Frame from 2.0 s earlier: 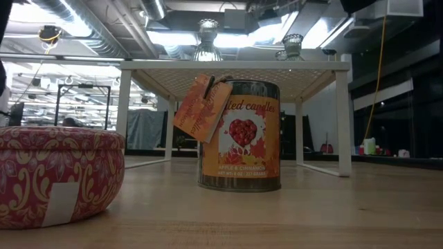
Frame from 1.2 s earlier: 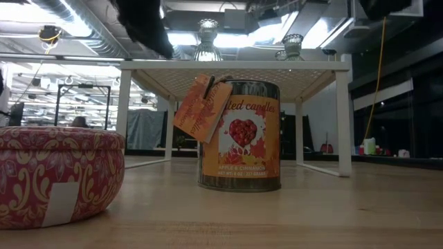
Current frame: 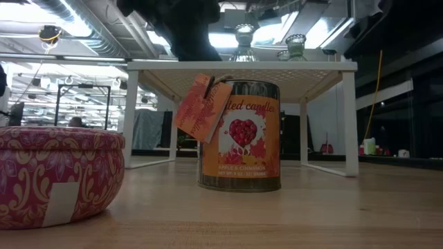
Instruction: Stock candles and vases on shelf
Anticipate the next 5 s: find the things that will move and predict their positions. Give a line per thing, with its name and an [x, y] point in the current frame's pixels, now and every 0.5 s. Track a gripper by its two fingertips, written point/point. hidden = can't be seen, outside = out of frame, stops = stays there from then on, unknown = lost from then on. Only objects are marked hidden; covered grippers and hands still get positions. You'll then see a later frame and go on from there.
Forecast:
clear ribbed glass vase: [244, 46] [250, 45] [257, 45] [265, 47] [272, 46] [282, 44] [286, 43] [293, 42] [296, 42] [302, 42] [302, 42]
green glass vase: [296, 53] [297, 53] [297, 53] [297, 53] [299, 53] [304, 53] [301, 53] [296, 53] hidden [288, 54] [287, 54]
robot's left gripper: [224, 79]/[225, 73] [234, 66]/[234, 59] [243, 55]/[243, 48] [249, 58]/[250, 52] [261, 62]/[261, 55] [265, 61]/[265, 54] [272, 56]/[273, 48] [280, 48]/[281, 39] [285, 45]/[288, 36] [279, 47]/[281, 38] [249, 28]/[247, 17]
robot's right gripper: [355, 54]/[347, 57] [342, 57]/[337, 60] [333, 56]/[329, 59] [334, 53]/[330, 58] [332, 51]/[328, 55] [331, 71]/[328, 72] [322, 73]/[319, 75] [317, 68]/[314, 71] [311, 73]/[307, 75] [318, 68]/[313, 72] [342, 40]/[334, 46]

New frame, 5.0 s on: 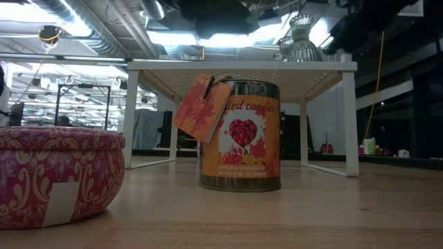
robot's left gripper: [249, 28]/[247, 17] [201, 18]/[196, 8] [182, 1]/outside [184, 8]/outside [188, 17]/[190, 6] [190, 20]/[192, 9] [191, 17]/[192, 7] [197, 1]/outside outside outside outside
robot's right gripper: [342, 40]/[334, 46] outside/[374, 6] outside [442, 10]/[412, 16] [395, 62]/[377, 63] [387, 64]/[371, 64] stops

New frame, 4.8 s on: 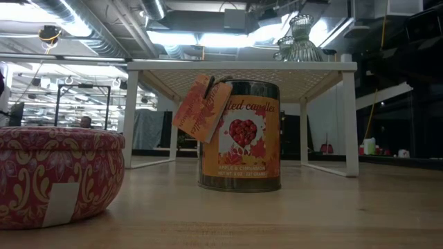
robot's left gripper: outside outside outside outside outside outside outside [136, 76]/[61, 39] [114, 133]/outside [122, 128]/outside [125, 144]/outside

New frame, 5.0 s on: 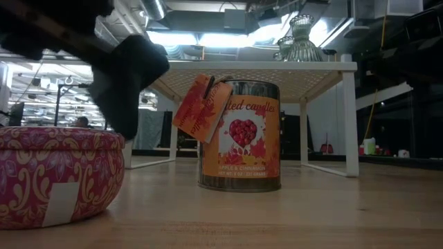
pink patterned candle tin: [45, 176] [51, 175] [73, 174] [100, 62] [171, 8] [204, 26] [226, 59] hidden hidden hidden hidden
robot's left gripper: [125, 144]/outside [131, 165]/outside [126, 181]/[6, 202] [139, 101]/[43, 72] [191, 8]/outside [223, 38]/[220, 14] [235, 69]/[239, 60] [243, 83]/[247, 78] [237, 86]/[241, 82] [236, 86]/[238, 83] [236, 56]/[240, 48]

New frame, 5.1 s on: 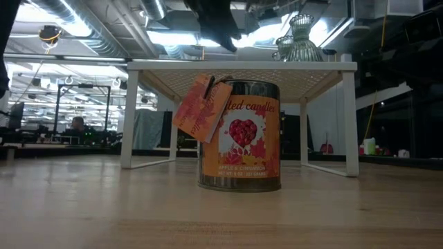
robot's left gripper: [235, 50]/[239, 40] [234, 12]/outside outside outside [174, 23]/outside [202, 42]/outside [214, 39]/outside [220, 45]/[227, 8] [226, 28]/outside [227, 26]/outside [222, 51]/outside

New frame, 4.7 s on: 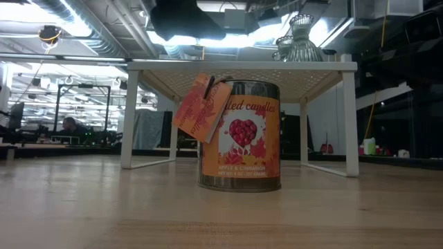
orange-labelled candle can with tag: [239, 136] [239, 136] [239, 136] [238, 136] [237, 136] [237, 136] [237, 136] [231, 132] [227, 69] [215, 40] [203, 24]
robot's left gripper: [224, 36]/outside [226, 74]/[236, 32] [236, 99]/[255, 70] [233, 124]/[246, 112] [236, 124]/[242, 123] [236, 125]/[244, 121] [234, 126]/[241, 123] [228, 124]/[238, 117] [224, 69]/[233, 43] [215, 35]/outside [196, 12]/outside

